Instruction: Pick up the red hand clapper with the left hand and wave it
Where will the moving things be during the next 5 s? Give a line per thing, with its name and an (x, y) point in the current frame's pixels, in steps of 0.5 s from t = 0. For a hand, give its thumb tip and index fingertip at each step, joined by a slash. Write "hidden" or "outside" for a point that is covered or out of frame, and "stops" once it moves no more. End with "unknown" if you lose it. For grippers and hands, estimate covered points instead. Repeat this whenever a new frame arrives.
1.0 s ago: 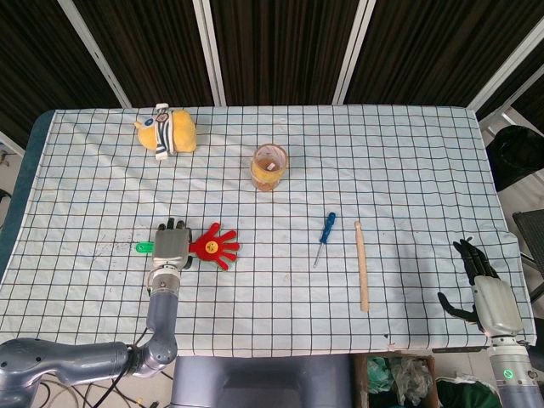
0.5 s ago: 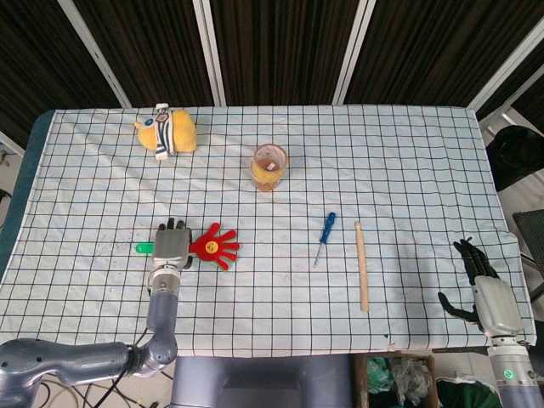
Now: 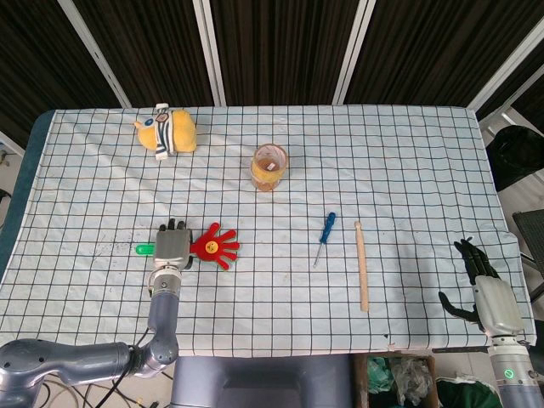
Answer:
red hand clapper with green handle: (194, 247) (195, 245) (203, 234) (218, 222) (218, 222) (192, 220) (186, 217) (213, 223) (193, 223) (164, 237) (207, 216)
left robot hand: (187, 249)/(182, 222) (188, 245)/(189, 228) (199, 239)/(201, 229) (214, 231)/(215, 220) (214, 231)/(212, 218) (189, 229)/(187, 216) (182, 226)/(180, 214) (206, 232)/(205, 218) (190, 231)/(190, 218) (166, 245)/(163, 235) (201, 226)/(200, 212)

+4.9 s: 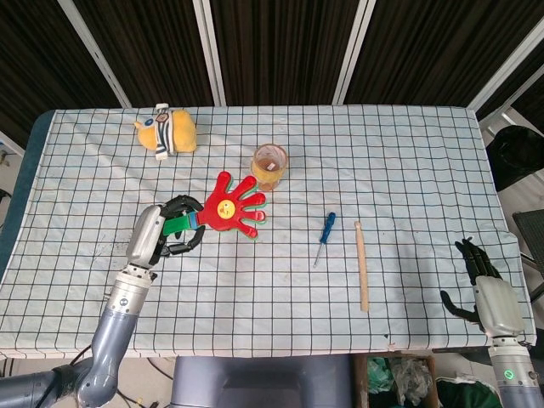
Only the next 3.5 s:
red hand clapper with green handle: (210, 214) (197, 222) (161, 245) (201, 221) (206, 223) (201, 233) (190, 240) (182, 244)
left robot hand: (203, 225)/(202, 211) (193, 230)/(193, 217) (163, 251)/(161, 241) (197, 232)/(195, 216) (201, 232)/(200, 218) (199, 240)/(200, 228) (188, 246)/(190, 234) (177, 260)/(178, 215)

